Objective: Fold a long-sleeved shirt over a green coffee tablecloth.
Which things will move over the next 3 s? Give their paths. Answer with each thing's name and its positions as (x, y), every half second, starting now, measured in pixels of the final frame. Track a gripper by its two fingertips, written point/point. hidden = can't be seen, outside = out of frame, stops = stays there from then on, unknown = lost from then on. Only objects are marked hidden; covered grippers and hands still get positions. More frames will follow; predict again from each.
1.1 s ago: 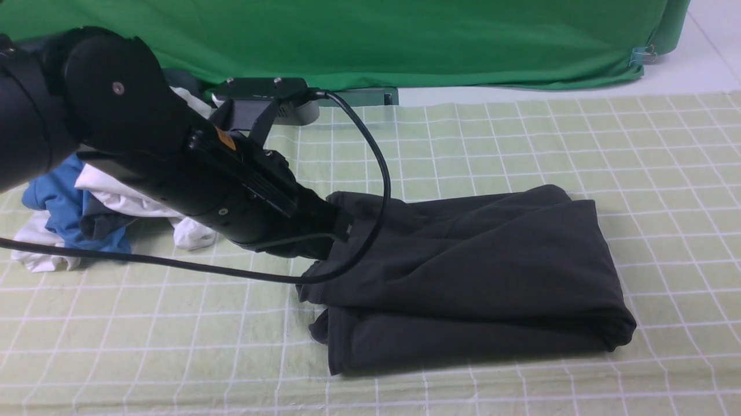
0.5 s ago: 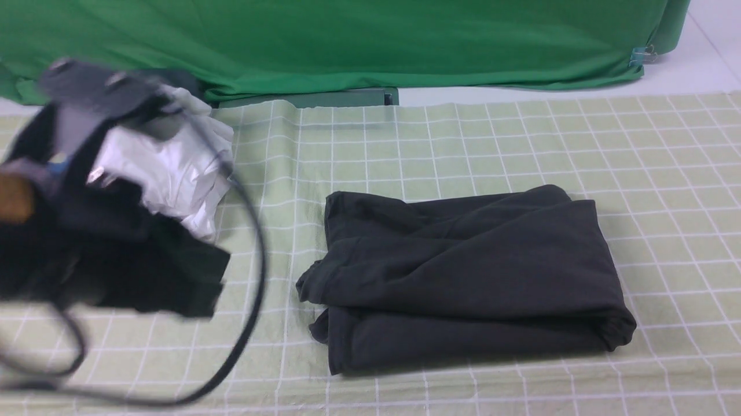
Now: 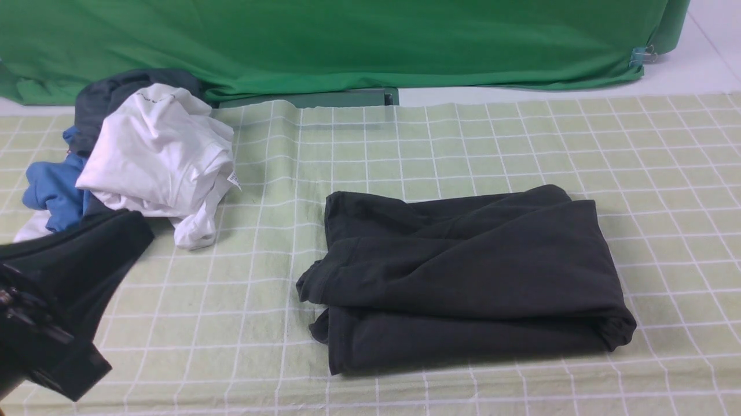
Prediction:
robot's left gripper: (137, 222)/(141, 224) (130, 239)/(135, 242) (62, 292)/(67, 294) (43, 337)/(48, 338) (39, 350)/(45, 351) stops

